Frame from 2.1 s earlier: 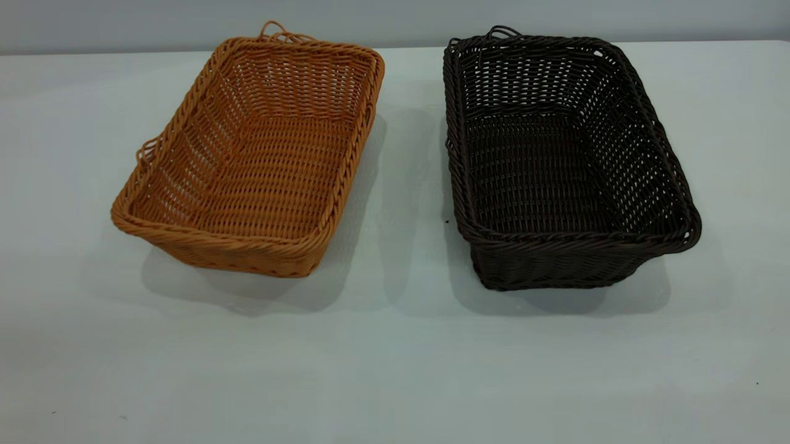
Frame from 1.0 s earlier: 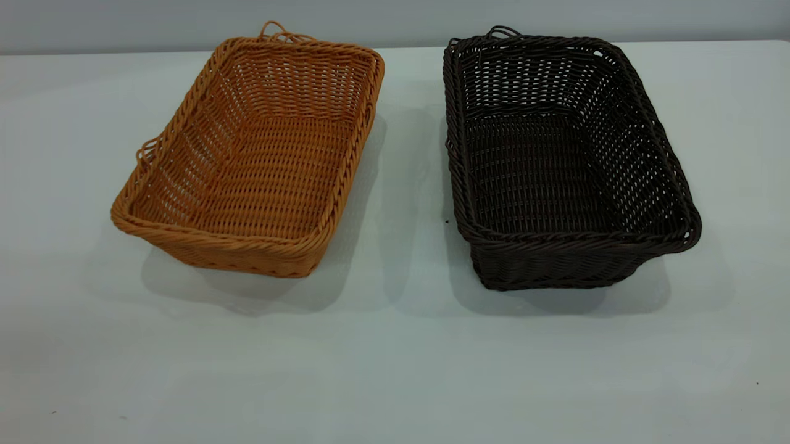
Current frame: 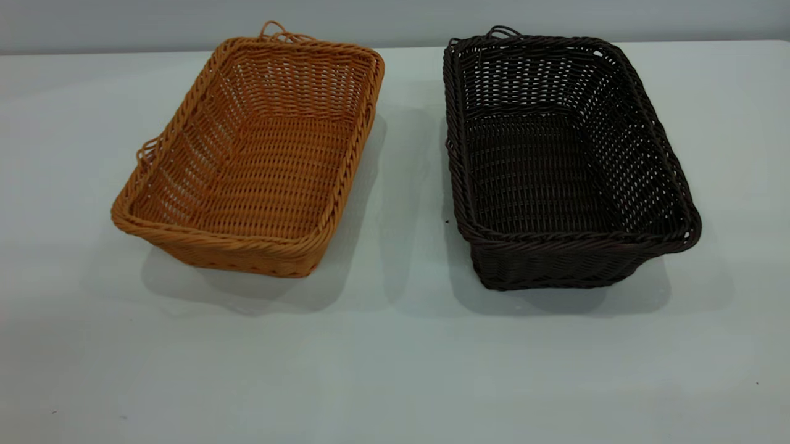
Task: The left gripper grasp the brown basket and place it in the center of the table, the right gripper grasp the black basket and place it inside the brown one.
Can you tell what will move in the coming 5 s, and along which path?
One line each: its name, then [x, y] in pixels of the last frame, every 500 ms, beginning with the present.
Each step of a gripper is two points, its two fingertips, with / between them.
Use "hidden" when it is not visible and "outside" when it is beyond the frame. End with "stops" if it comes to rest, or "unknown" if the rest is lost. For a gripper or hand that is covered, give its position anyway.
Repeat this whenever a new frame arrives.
brown wicker basket: [255, 158] [255, 158] [255, 158] [255, 158] [255, 158] [255, 158] [255, 158] [256, 158] [258, 156] [259, 155] [274, 160]
black wicker basket: [563, 162] [563, 162] [563, 162] [563, 162] [564, 161] [567, 159] [567, 158] [567, 157] [565, 145] [563, 133] [551, 82]
robot's left gripper: outside outside outside outside outside outside [43, 78]/[100, 79] [164, 137]/[210, 140] [176, 158]/[211, 161] [191, 151]/[198, 151] [199, 141]/[205, 142]
robot's right gripper: outside outside [569, 226]/[631, 237] [462, 221]/[506, 285] [481, 219]/[512, 270] [561, 215]/[589, 261] [583, 218]/[612, 263] [578, 252]/[608, 296] [577, 249]/[600, 286] [592, 258]/[597, 266] [642, 160]/[648, 168]

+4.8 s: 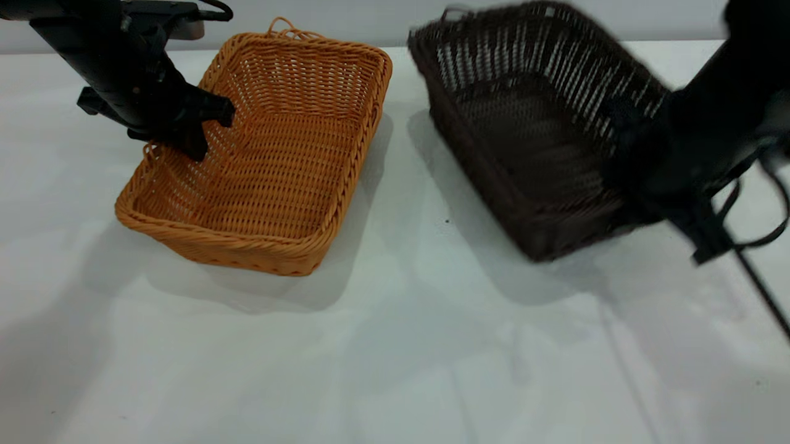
brown wicker basket: [260, 154] [290, 168] [349, 199] [369, 205] [378, 191] [378, 191] [378, 191] [388, 194] stops
black wicker basket: [562, 127] [542, 36] [580, 15] [596, 14] [651, 7] [461, 47] [385, 108] [389, 146] [392, 155] stops
robot's left gripper: [191, 149]/[197, 150] [246, 122]/[250, 126] [347, 137]/[348, 143] [377, 131]/[377, 152] outside/[389, 42] outside outside outside outside outside outside
robot's right gripper: [607, 222]/[612, 230] [627, 96]/[633, 104] [684, 51]/[692, 57] [705, 53]/[713, 59] [740, 20]/[746, 27] [589, 67]/[597, 73] [515, 135]/[524, 139] [523, 158]/[533, 160] [504, 149]/[555, 160] [569, 36]/[624, 39] outside

